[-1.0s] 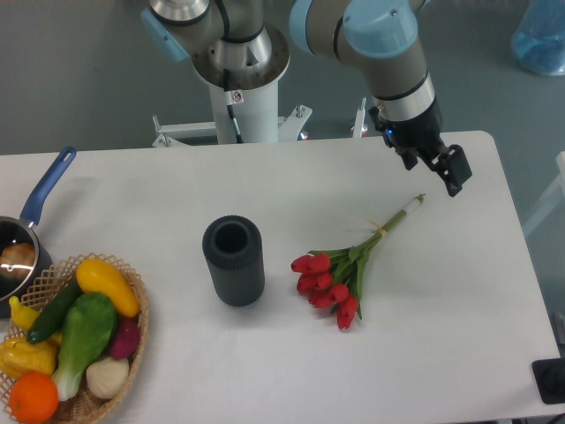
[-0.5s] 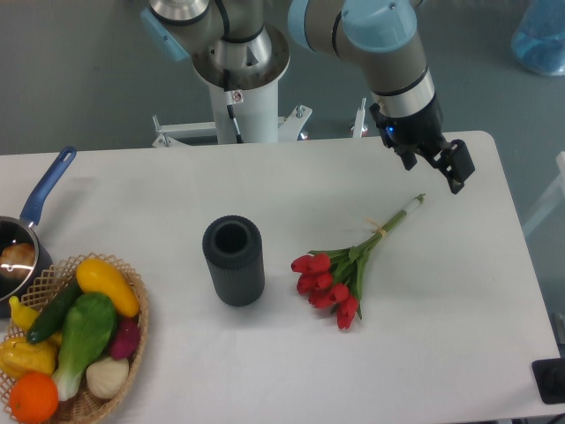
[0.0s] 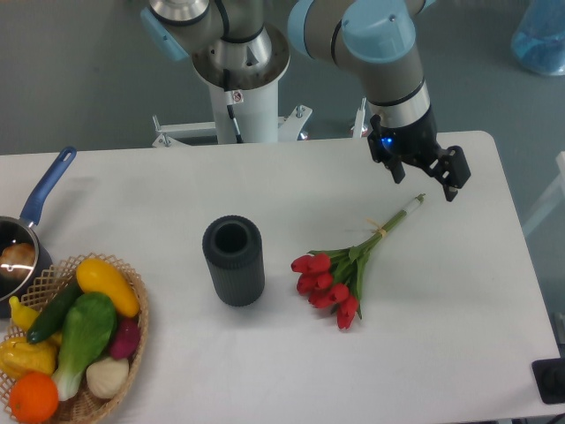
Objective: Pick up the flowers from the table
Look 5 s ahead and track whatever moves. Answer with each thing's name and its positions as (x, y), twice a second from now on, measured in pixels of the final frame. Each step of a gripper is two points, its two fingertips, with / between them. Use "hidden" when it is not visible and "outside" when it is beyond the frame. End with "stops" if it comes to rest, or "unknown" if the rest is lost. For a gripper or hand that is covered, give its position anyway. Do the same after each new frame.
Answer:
gripper: (451, 195)/(403, 179) (440, 207)/(389, 196) (436, 233)/(384, 222) (435, 237)/(385, 223) (434, 240)/(385, 225) (433, 248)/(388, 228) (406, 249)/(366, 226) (391, 250)/(355, 225) (389, 254)/(353, 229) (386, 257)/(350, 232) (380, 256)/(354, 237)

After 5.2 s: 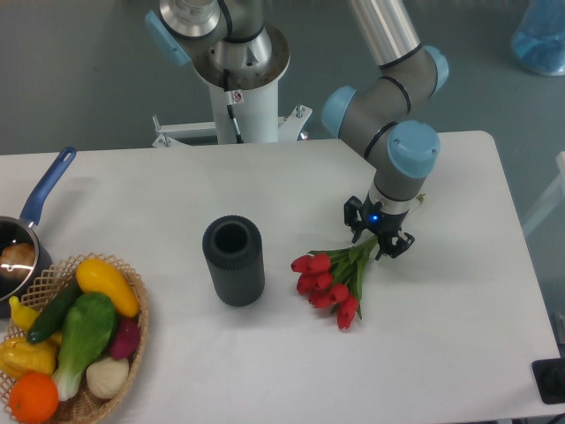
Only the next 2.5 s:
bunch of red tulips: (348, 268) (348, 268) (351, 270) (356, 275) (369, 284) (400, 299)
gripper: (379, 255)/(357, 239) (378, 251)/(363, 241) (378, 251)/(365, 242) (377, 250)/(367, 244) (394, 257)/(383, 251) (424, 261)/(411, 256)

